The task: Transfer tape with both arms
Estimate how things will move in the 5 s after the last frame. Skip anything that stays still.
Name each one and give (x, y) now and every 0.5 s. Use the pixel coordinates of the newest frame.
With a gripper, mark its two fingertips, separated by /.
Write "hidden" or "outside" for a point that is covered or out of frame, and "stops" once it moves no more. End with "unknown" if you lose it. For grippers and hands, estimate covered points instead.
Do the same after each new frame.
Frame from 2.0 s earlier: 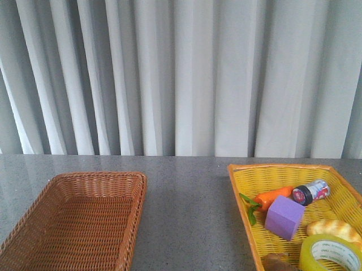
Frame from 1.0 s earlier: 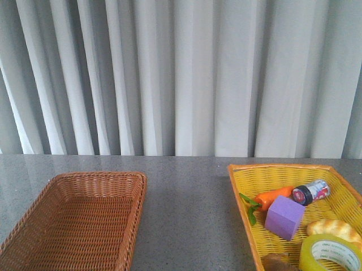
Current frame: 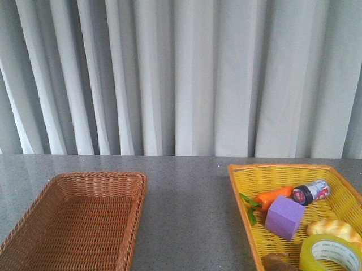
yellow tape roll: (331, 260) (331, 260) (331, 260) (331, 260) (331, 260) (331, 260) (331, 260) (331, 260) (331, 260) (332, 258) (325, 232)
robot's right gripper: outside outside outside outside outside outside outside (350, 258)/outside (349, 267)/outside (357, 268)/outside outside

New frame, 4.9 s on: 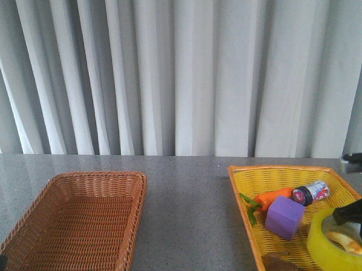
yellow tape roll: (339, 242) (269, 188) (190, 238) (190, 245) (193, 246) stops
robot's left gripper: outside outside outside outside outside outside outside (50, 234)/(76, 254) (145, 212)/(165, 232) (168, 214)/(187, 231) (176, 230)/(191, 242)
robot's right gripper: outside (292, 178)/(301, 176) (202, 223)/(209, 217) (202, 234)/(208, 227) (200, 203)/(220, 189) (272, 212)/(298, 203) outside outside stops

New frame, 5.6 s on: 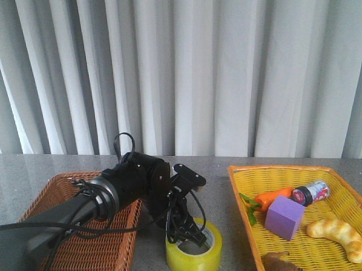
yellow tape roll: (193, 246) (182, 209) (107, 185) (85, 216) (86, 223) stops
robot's left gripper: (179, 233)/(186, 238) (167, 193)/(175, 198) (92, 171)/(99, 175) (70, 206)/(77, 209) (70, 213)/(83, 217) (60, 169)/(85, 175) (5, 189)/(38, 197) outside outside outside outside

